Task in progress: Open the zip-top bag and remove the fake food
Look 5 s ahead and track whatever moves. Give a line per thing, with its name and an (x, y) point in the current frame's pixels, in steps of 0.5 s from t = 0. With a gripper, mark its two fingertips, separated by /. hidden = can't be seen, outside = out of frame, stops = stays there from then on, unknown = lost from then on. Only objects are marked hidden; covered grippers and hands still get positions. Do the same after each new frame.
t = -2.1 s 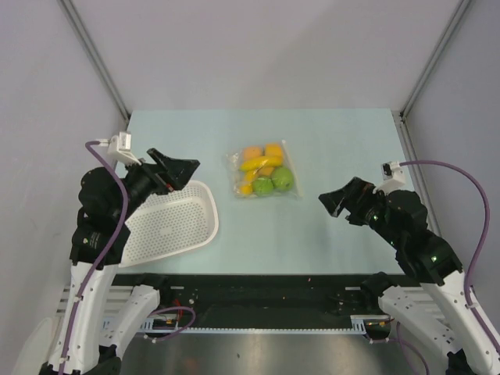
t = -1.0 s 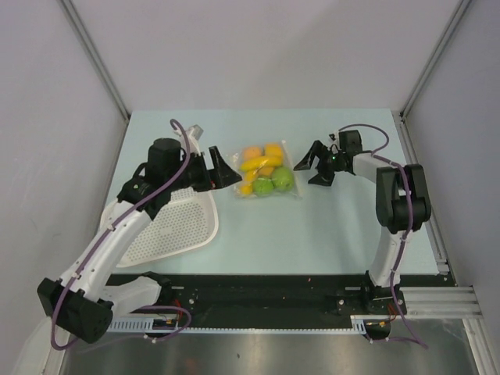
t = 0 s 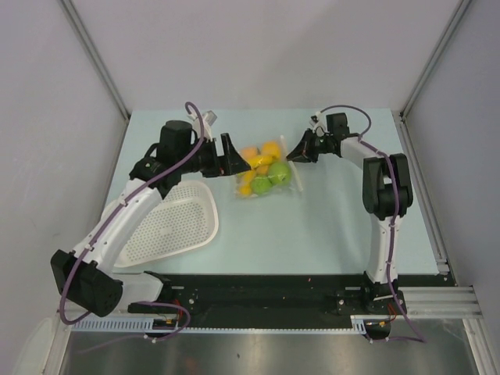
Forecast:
clear zip-top bag: (266, 169) (272, 179) (285, 185) (289, 190) (291, 199) (291, 207) (284, 205) (267, 203) (285, 216) (287, 215) (287, 208)
green apple: (280, 173) (279, 186) (292, 199) (298, 206) (301, 218) (300, 225) (296, 221) (283, 213) (299, 234) (302, 232) (304, 225)
small orange fruit: (245, 190) (247, 200) hidden hidden hidden hidden hidden hidden hidden hidden hidden
yellow bell pepper: (271, 150) (273, 159) (276, 170) (275, 178) (274, 188) (272, 197) (266, 197) (258, 197) (272, 208) stops
yellow banana: (256, 162) (260, 175) (273, 191) (279, 200) (281, 211) (280, 219) (274, 216) (260, 211) (278, 227) (281, 226) (282, 223)
orange-pink peach: (249, 154) (251, 162) hidden hidden hidden hidden hidden (234, 189) (253, 201) stops
bumpy green vegetable: (261, 184) (267, 200) (290, 216) (298, 220) (300, 233) (299, 240) (294, 231) (276, 218) (288, 237) (290, 236) (293, 231)
robot's left gripper: (231, 169)/(250, 167) (239, 154)/(256, 152) (252, 151)/(267, 151) (258, 155)/(268, 162) (256, 164)/(261, 175) (267, 167)/(266, 180) (267, 177)/(267, 177) (274, 185)/(274, 185) (280, 187)/(280, 187) (283, 188)/(283, 188) (278, 182)/(278, 182)
robot's right gripper: (286, 159)/(286, 159) (289, 163)/(289, 163) (293, 166)/(293, 166) (291, 174)/(291, 174) (292, 186)/(292, 186) (292, 193)/(292, 193) (294, 193)/(295, 193) (279, 182)/(287, 175) (274, 177)/(277, 173) (273, 176)/(273, 176) (287, 180)/(287, 180)

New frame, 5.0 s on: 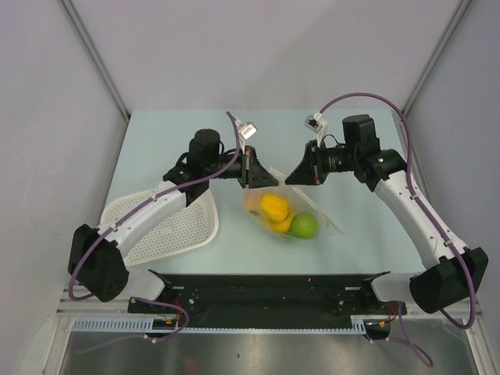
clear zip-top bag: (287, 209) (274, 196) (270, 195) (273, 202) (273, 202) (276, 202) (296, 215) (286, 214) (285, 215) (286, 220) (285, 223)
green apple: (305, 225) (291, 213) (284, 215) (286, 221) (286, 221) (285, 221) (297, 230) (282, 229) (278, 231) (277, 237) (276, 241)
small orange fruit: hidden hidden hidden hidden hidden hidden (323, 233) (308, 233) (305, 233) stops
yellow bell pepper: (274, 206) (260, 193) (256, 192) (259, 197) (259, 197) (262, 195) (283, 205) (276, 203) (272, 208) (271, 212) (270, 213)
yellow banana: (282, 223) (269, 211) (264, 210) (266, 214) (266, 214) (266, 213) hidden hidden hidden hidden hidden
orange-pink peach: (252, 202) (247, 186) (244, 184) (247, 187) (247, 187) (248, 185) hidden hidden hidden (288, 207) (280, 202)
yellow-orange mango: hidden hidden hidden hidden hidden hidden (314, 219) (302, 220) (299, 221) stops
bumpy green vegetable: (293, 231) (282, 224) (276, 222) (279, 225) (279, 225) (281, 225) (312, 240) (296, 237) (293, 238) stops
robot's left gripper: (278, 182)/(278, 182) (254, 162)/(254, 162) (256, 164)/(256, 164) (263, 172)/(263, 172) (264, 173)/(264, 173) (267, 169)/(267, 169) (253, 154)/(262, 155) (274, 193)/(276, 194) (276, 204)/(283, 206) (270, 224)/(280, 230) (266, 235)/(279, 245)
robot's right gripper: (287, 180)/(287, 180) (304, 201)/(304, 201) (308, 220)/(315, 218) (295, 193)/(305, 191) (288, 195)/(295, 193) (289, 200)/(289, 200) (296, 196)/(296, 196) (285, 196)/(285, 196) (280, 200)/(280, 200) (281, 208)/(281, 208) (281, 219)/(281, 219)

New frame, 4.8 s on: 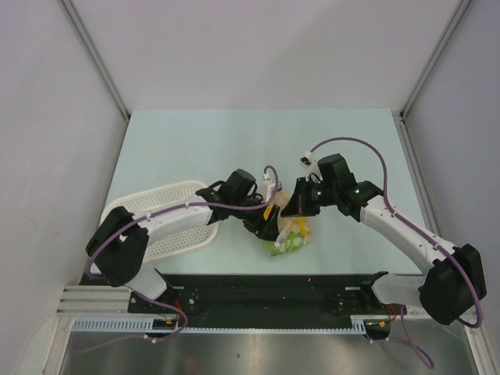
clear zip-top bag: (287, 223) (283, 223) (283, 223) (287, 225) (287, 230) (284, 227) (278, 217) (271, 213) (264, 212) (274, 208) (275, 205)
green apple: (276, 242) (275, 241) (274, 242) (280, 244) (277, 247) (271, 243) (270, 230) (274, 221) (279, 215) (280, 197) (231, 175)
small orange fruit: (304, 230) (303, 230) (302, 230) (305, 230) (304, 230) (304, 233) hidden hidden hidden (280, 217) (286, 212)
yellow bell pepper: (272, 213) (268, 213) (268, 215) (271, 215) (277, 215) (272, 217) (271, 206) (267, 200) (260, 195) (270, 199) (274, 196)
yellow banana: hidden hidden hidden hidden hidden hidden hidden hidden (252, 215) (261, 211) (261, 211)
yellow-orange mango: (298, 224) (295, 224) (294, 224) (295, 225) (295, 227) (294, 226) (288, 211) hidden hidden hidden (279, 220)
bumpy green vegetable: (293, 242) (292, 241) (292, 242) (295, 243) (295, 243) (294, 244) hidden hidden (260, 230) (263, 230) (264, 231)
robot's left gripper: (269, 231)/(280, 240) (264, 234)/(275, 243) (265, 228)/(272, 233) (270, 231)/(282, 241) (272, 239)/(285, 250) (264, 231)/(277, 242) (262, 215)/(278, 227) (266, 207)/(281, 213) (276, 208)/(287, 210) (288, 192)/(291, 196) (221, 165)/(239, 165)
robot's right gripper: (282, 214)/(282, 214) (276, 219)/(276, 219) (274, 212)/(274, 212) (275, 214)/(275, 214) (280, 223)/(280, 223) (283, 225)/(283, 225) (283, 224)/(283, 224) (286, 222)/(286, 222) (291, 220)/(291, 220) (298, 222)/(298, 222) (300, 212)/(300, 212)

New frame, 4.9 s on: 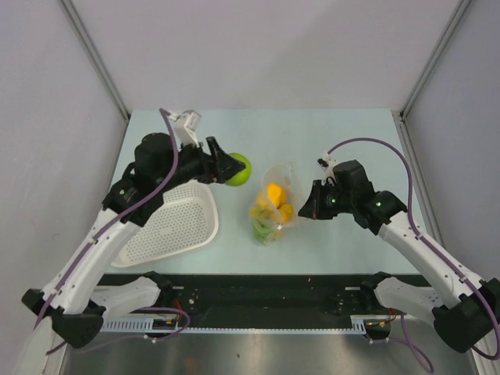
clear zip-top bag: (274, 205) (279, 208) (279, 208) (279, 210) (279, 220) (281, 224) (284, 228) (287, 230) (289, 231) (289, 227) (289, 224)
green apple: (235, 170) (192, 226) (196, 224) (201, 229) stops
small orange fruit: (286, 212) (291, 213) (291, 213) (290, 216) (288, 223) (287, 226) (287, 228) hidden hidden (290, 208) (258, 198)
yellow bell pepper: (273, 195) (277, 200) (277, 200) (277, 203) (274, 209) (274, 214) (275, 218) (274, 224) (273, 227) (274, 223) (275, 219)
yellow banana: (260, 210) (267, 216) (267, 216) (267, 219) (269, 230) (270, 234) (273, 237) (275, 240) (276, 242) (277, 239) (279, 237)
yellow-orange mango: (278, 219) (288, 230) (288, 230) (289, 233) (296, 238) (298, 239) (300, 241) (304, 242) (306, 241) (304, 236) (303, 233)
bumpy green vegetable: (263, 230) (273, 239) (273, 239) (275, 242) (285, 247) (288, 249) (289, 252) stops
robot's left gripper: (227, 163)/(244, 164) (179, 225)/(199, 218) (185, 222)/(207, 213) (190, 212)/(211, 203) (258, 183)/(264, 184) (279, 206)/(282, 207) (288, 222)/(294, 224) (289, 227)/(306, 235) (293, 228)/(303, 233) (285, 218)/(297, 225) (266, 190)/(279, 197)
robot's right gripper: (300, 213)/(300, 213) (299, 205)/(299, 205) (298, 206)/(298, 206) (297, 207)/(297, 207) (291, 207)/(291, 207) (289, 207)/(289, 207) (296, 208)/(296, 208) (305, 214)/(305, 214) (310, 218)/(310, 218) (311, 217)/(311, 217) (312, 221)/(312, 221)

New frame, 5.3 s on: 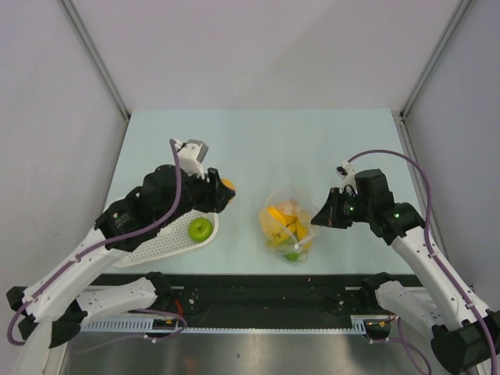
small orange fruit: (225, 188) (202, 201) (198, 206) (204, 202) hidden hidden (201, 199) stops
yellow bell pepper: (275, 217) (275, 217) (275, 217) (275, 217) (277, 217) (276, 221) (273, 224) (269, 226) (269, 226) (272, 225) (276, 225)
orange-pink peach: (288, 210) (288, 210) (288, 210) (289, 210) (290, 210) hidden hidden (298, 218) stops
robot's left gripper: (219, 187)/(234, 191) (181, 204)/(196, 201) (190, 206)/(204, 202) (185, 201)/(210, 195) (242, 204)/(261, 209) (291, 215)/(300, 220) (282, 214)/(286, 217) (266, 207)/(287, 220) (260, 215)/(281, 230) (268, 216)/(276, 222) (270, 216)/(270, 216)

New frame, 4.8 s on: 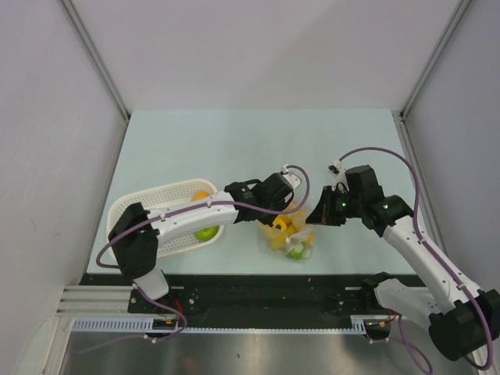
clear zip-top bag: (287, 230) (289, 232) (290, 234) (286, 229) (283, 225) (282, 226) (283, 222) (284, 215) stops
yellow bell pepper: (275, 224) (276, 227) (278, 229) (287, 226) (292, 219) (294, 218) (297, 198) (231, 159) (202, 191) (185, 218) (184, 220)
yellow banana: (280, 240) (278, 243) (278, 245) (275, 239) (267, 238) (263, 237) (267, 230) (269, 223) (271, 222) stops
orange-pink peach: (295, 215) (298, 220) hidden hidden hidden hidden (281, 208) (283, 203) (286, 204) stops
yellow-orange mango: (305, 235) (307, 236) (308, 237) (301, 233) hidden (281, 231) (288, 224) (291, 220) (293, 221) stops
bumpy green vegetable: (296, 251) (296, 251) (296, 251) (291, 249) (280, 241) (274, 240) stops
robot's left gripper: (270, 215)/(270, 215) (266, 215)/(282, 229) (268, 217)/(283, 232) (268, 213)/(284, 228) (283, 207)/(299, 221) (291, 208)/(305, 217) (294, 196)/(307, 204) (218, 149)/(240, 150) (177, 200)/(198, 197) (175, 209)/(195, 206) (176, 211)/(202, 206)

